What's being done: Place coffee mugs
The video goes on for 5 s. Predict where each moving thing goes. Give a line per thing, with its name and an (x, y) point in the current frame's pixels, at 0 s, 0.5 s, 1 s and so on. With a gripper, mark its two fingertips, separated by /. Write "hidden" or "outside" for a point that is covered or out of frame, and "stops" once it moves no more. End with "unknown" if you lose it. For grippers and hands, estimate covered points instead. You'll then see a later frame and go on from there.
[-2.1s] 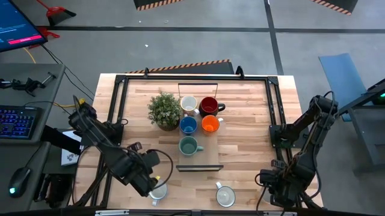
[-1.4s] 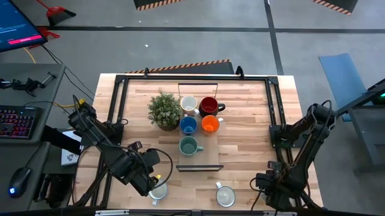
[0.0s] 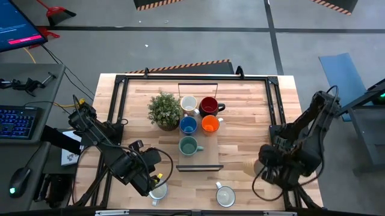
peach mug with white interior: (262, 168) (246, 154) (231, 143) (220, 144) (215, 145) (212, 144) (211, 143) stops
robot's right gripper: (259, 159)/(259, 159) (245, 137)/(245, 137) (227, 135)/(227, 135) (215, 138)/(215, 138) (213, 138)/(213, 138) (212, 137)/(212, 137) (211, 137)/(211, 136) (212, 136)/(212, 133) (226, 141)/(226, 139) (246, 161)/(246, 158) (251, 169)/(252, 165)

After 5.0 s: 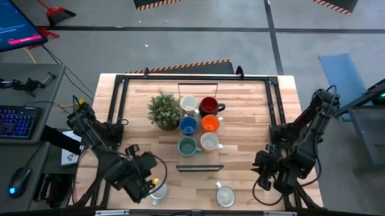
robot's left gripper: (149, 164)/(151, 167) (150, 168)/(151, 171) (149, 155)/(149, 156) (157, 158)/(157, 160) (157, 159)/(157, 160) (156, 160)/(156, 162) stops
robot's right gripper: (251, 169)/(252, 165) (246, 166)/(247, 163) (240, 158)/(242, 156) (240, 162)/(241, 159) (238, 185)/(237, 182) (234, 193)/(233, 190) (231, 183)/(230, 179) (227, 178)/(227, 174) (227, 184)/(227, 176) (226, 190)/(226, 183) (225, 192)/(225, 185)

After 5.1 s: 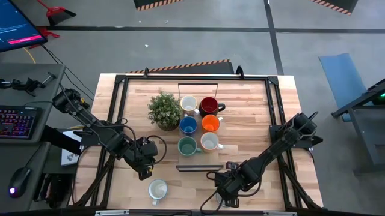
white mug with dark rim: (225, 196) (225, 197) hidden hidden hidden (238, 157) (233, 158) (228, 157) (223, 156) (220, 156) (217, 157)
robot's right gripper: (225, 192)/(225, 185) (225, 189)/(226, 186) (231, 182)/(231, 181) (250, 159)/(250, 159) (245, 147)/(245, 147) (234, 147)/(234, 147) (229, 150)/(229, 150) (224, 151)/(224, 151) (218, 150)/(218, 150) (215, 151)/(215, 151) (213, 152)/(213, 152)

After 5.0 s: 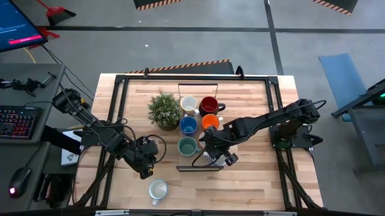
robot's left gripper: (156, 160)/(156, 162) (156, 160)/(156, 162) (156, 160)/(156, 162) (156, 160)/(156, 162) (156, 160)/(156, 162) (156, 160)/(156, 162) (156, 160)/(156, 161) (155, 160)/(156, 161) (158, 165)/(158, 167) (153, 184)/(153, 185) (155, 185)/(155, 188)
robot's right gripper: (213, 152)/(213, 152) (212, 153)/(212, 153) (211, 155)/(211, 155) (211, 154)/(210, 153) (210, 154)/(209, 151) (211, 152)/(210, 150) (238, 160)/(238, 157) (235, 172)/(235, 169) (235, 160)/(235, 157) stops

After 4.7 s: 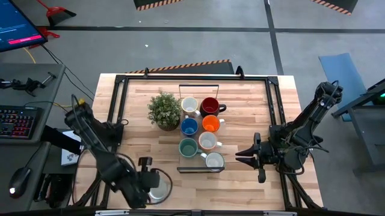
robot's left gripper: (155, 184)/(155, 185) (157, 182)/(158, 186) (157, 177)/(158, 184) (156, 179)/(158, 186) (154, 177)/(156, 183) (151, 179)/(153, 185) (152, 179)/(154, 185) (153, 178)/(155, 184) (155, 179)/(155, 180) (157, 171)/(157, 171) (156, 164)/(156, 164)
robot's right gripper: (236, 158)/(236, 155) (236, 163)/(236, 160) (237, 165)/(237, 163) stops

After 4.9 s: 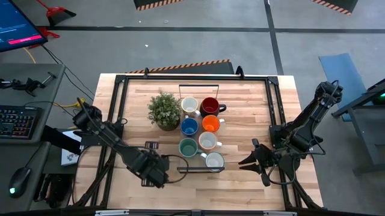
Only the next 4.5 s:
robot's left gripper: (155, 163)/(155, 163) (160, 175)/(160, 175) (158, 181)/(158, 181) (159, 180)/(158, 182) (160, 178)/(158, 181) (161, 174)/(160, 180) (148, 178)/(149, 184) stops

